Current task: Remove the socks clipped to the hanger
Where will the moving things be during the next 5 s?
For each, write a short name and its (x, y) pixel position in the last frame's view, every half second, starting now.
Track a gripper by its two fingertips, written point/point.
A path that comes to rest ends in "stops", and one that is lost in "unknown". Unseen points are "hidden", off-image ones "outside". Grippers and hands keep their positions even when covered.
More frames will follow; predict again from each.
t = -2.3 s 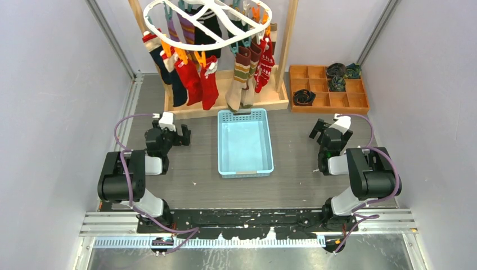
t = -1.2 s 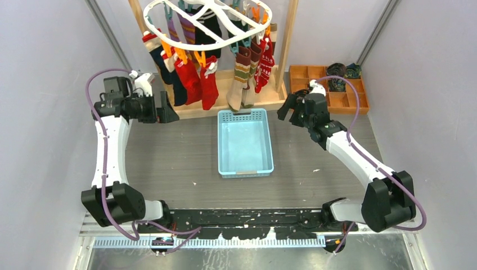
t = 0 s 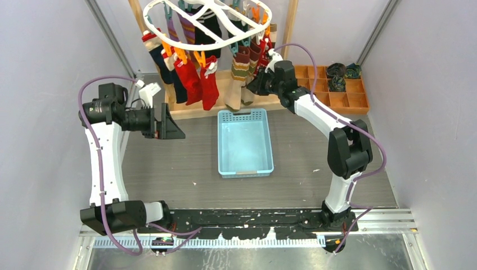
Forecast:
tan striped sock: (250, 74) (250, 73) (249, 73) (250, 73) (247, 74) (245, 81) (243, 93) (233, 102) (220, 106) (213, 102) (209, 102)
tan striped sock: (237, 79) (237, 77) (238, 77) (238, 80) (235, 79) (235, 79) (232, 77) (222, 79) (207, 83) (205, 80) (203, 79)
red Santa sock: (209, 83) (209, 83) (209, 83) (209, 83) (209, 83) (207, 83) (206, 82) (193, 79) (177, 72) (174, 70) (174, 70)
red Santa sock: (190, 80) (190, 80) (190, 80) (190, 80) (189, 80) (188, 78) (185, 77) (173, 70) (159, 61) stops
left gripper: (165, 104)/(185, 136) (164, 105)/(184, 137) (163, 105)/(182, 137) (162, 105)/(182, 136) (162, 105)/(182, 136) (163, 106)/(182, 136) (164, 107)/(183, 137) (176, 110)/(192, 142) (197, 108)/(208, 143) (203, 125)/(208, 137) (205, 133)/(208, 138)
right gripper: (247, 87)/(256, 93) (246, 87)/(256, 92) (247, 88)/(258, 91) (249, 89)/(261, 93) (240, 88)/(253, 90) (238, 94)/(248, 95) (237, 102)/(242, 105) (229, 109)/(232, 113) (217, 114)/(219, 117) (210, 112)/(213, 116) (214, 80)/(225, 94)

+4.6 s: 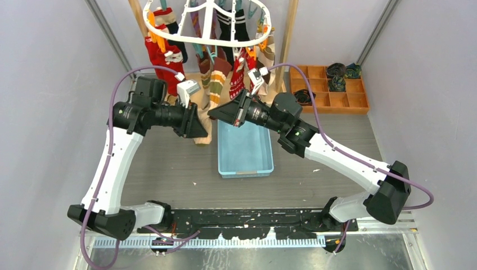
tan striped sock: (211, 101) (208, 103) (206, 103) (206, 104) (206, 103) (206, 104) (202, 127) (201, 144) (203, 147) (202, 150) (209, 143)
tan striped sock: (204, 79) (202, 78) (205, 78) (201, 78) (203, 78) (201, 77) (204, 80) (213, 84) (221, 84) (223, 81) (229, 83)
red Santa sock: (174, 70) (174, 70) (177, 72) (173, 69) (176, 71) (174, 70) (173, 69) (178, 74) (186, 77) (190, 78) (193, 80)
red Santa sock: (158, 60) (157, 60) (160, 62) (156, 60) (159, 60) (157, 60) (156, 60) (160, 64) (165, 66) (169, 69) (173, 72)
left gripper: (204, 131)/(208, 136) (206, 134)/(208, 139) (203, 136)/(205, 141) (203, 137)/(206, 142) (203, 137)/(206, 142) (203, 137)/(206, 142) (202, 140)/(205, 145) (200, 146)/(202, 151) (198, 149)/(200, 154) (196, 150)/(198, 156) (191, 139)/(201, 162)
right gripper: (209, 112)/(211, 116) (216, 68)/(231, 85) (207, 58)/(210, 84) (211, 54)/(219, 67) (199, 57)/(217, 73) (203, 51)/(213, 63) (205, 53)/(214, 62) (204, 82)/(218, 92) (208, 135)/(230, 142) (199, 145)/(220, 150) (211, 129)/(214, 132)

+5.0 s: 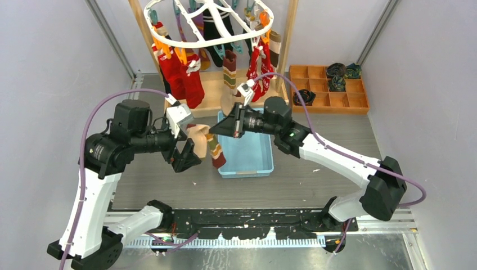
tan striped sock: (206, 143) (249, 137) (246, 140) (243, 143) stops
tan striped sock: (230, 83) (221, 81) (221, 81) (220, 81) (219, 83) (222, 88) (224, 91) (223, 93) (221, 96) (214, 98) (211, 100)
red Santa sock: (173, 72) (168, 68) (167, 67) (166, 66) (165, 66) (170, 67) (173, 69) (174, 70) (173, 69) (170, 68) (167, 66)
left gripper: (191, 139)/(201, 162) (195, 137)/(198, 163) (193, 129)/(197, 156) (191, 120)/(196, 150) (188, 115)/(195, 145) (187, 106)/(200, 138) (189, 97)/(207, 129) (197, 101)/(210, 122) (208, 114)/(210, 119) (207, 116)/(210, 120) (207, 118)/(209, 122)
right gripper: (209, 130)/(212, 133) (245, 124)/(248, 128) (232, 110)/(236, 116) (218, 97)/(223, 105) (219, 88)/(223, 97) (216, 91)/(219, 95) (216, 93)/(219, 96) (216, 95)/(219, 98) (215, 95)/(218, 98) (216, 69)/(229, 83) (211, 60)/(228, 76)

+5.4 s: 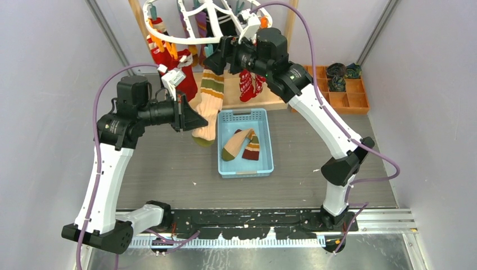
tan striped sock: (209, 101) (209, 101) (208, 104) (205, 121) (202, 137) (202, 138) (219, 140) (242, 143) (243, 146) stops
left gripper: (206, 120)/(208, 125) (206, 120)/(208, 124) (205, 120)/(208, 125) (204, 125)/(206, 129) (202, 129)/(204, 134) (200, 130)/(204, 137) (192, 122)/(199, 138) (181, 112)/(192, 139) (161, 94)/(179, 123) (144, 83)/(167, 111) (134, 80)/(160, 109)
right gripper: (204, 62)/(221, 75) (202, 54)/(215, 66) (200, 55)/(211, 64) (204, 83)/(221, 93) (208, 112)/(232, 122) (208, 121)/(215, 127) (224, 127)/(227, 131) (246, 133)/(250, 139) (214, 114)/(221, 124) (183, 91)/(190, 106) (180, 90)/(185, 101)

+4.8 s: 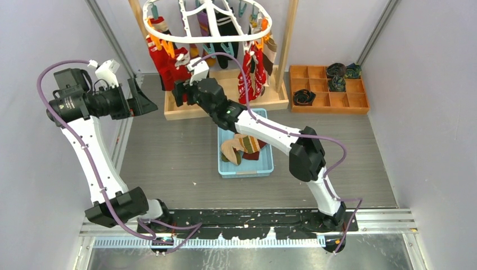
red Santa sock: (181, 74) (189, 78) (198, 86) (206, 99) (206, 97) (205, 97) (203, 97) (203, 98) (204, 108) (203, 135) (204, 131)
red Santa sock: (163, 64) (166, 66) (173, 71) (192, 79) (199, 78) (194, 80) (188, 80) (187, 80) (192, 81) (195, 81) (205, 82)
left gripper: (133, 79)/(158, 108) (143, 81)/(171, 111) (159, 85)/(187, 116) (181, 99)/(203, 126) (201, 124)/(204, 129) (203, 127)/(205, 132) (204, 130)/(206, 134) (204, 131)/(207, 136) (205, 132)/(207, 136) (204, 134)/(206, 138) (203, 137)/(205, 141)
right gripper: (174, 90)/(180, 106) (188, 92)/(192, 100) (197, 98)/(200, 102) (200, 111)/(202, 115) (199, 105)/(203, 110) (198, 76)/(210, 91) (195, 65)/(208, 84) (193, 63)/(204, 79) (194, 60)/(205, 74) (196, 66)/(209, 81) (205, 103)/(224, 115)

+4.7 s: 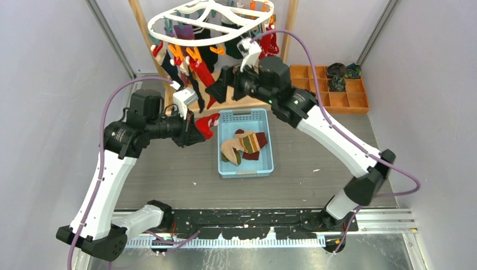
red Santa sock: (206, 125) (203, 135) (200, 141) (201, 137) (212, 134) (227, 135) (244, 143) stops
red Santa sock: (205, 81) (205, 82) (203, 81) (196, 78) (194, 77) (192, 77) (191, 78) (192, 79) (190, 78) (196, 87) (207, 99)
left gripper: (203, 135)/(206, 139) (202, 138)/(204, 142) (201, 139)/(203, 144) (199, 137)/(202, 143) (196, 132)/(202, 147) (192, 124)/(201, 147) (180, 104)/(193, 133) (165, 88)/(185, 116) (163, 87)/(183, 116) (166, 89)/(188, 119) (169, 91)/(195, 121)
right gripper: (206, 90)/(221, 103) (204, 113)/(225, 123) (204, 129)/(228, 138) (206, 129)/(228, 138) (213, 124)/(223, 130) (225, 125)/(228, 129) (242, 134)/(249, 139) (218, 107)/(225, 120) (190, 90)/(196, 107) (190, 95)/(195, 107) (200, 105)/(203, 111)

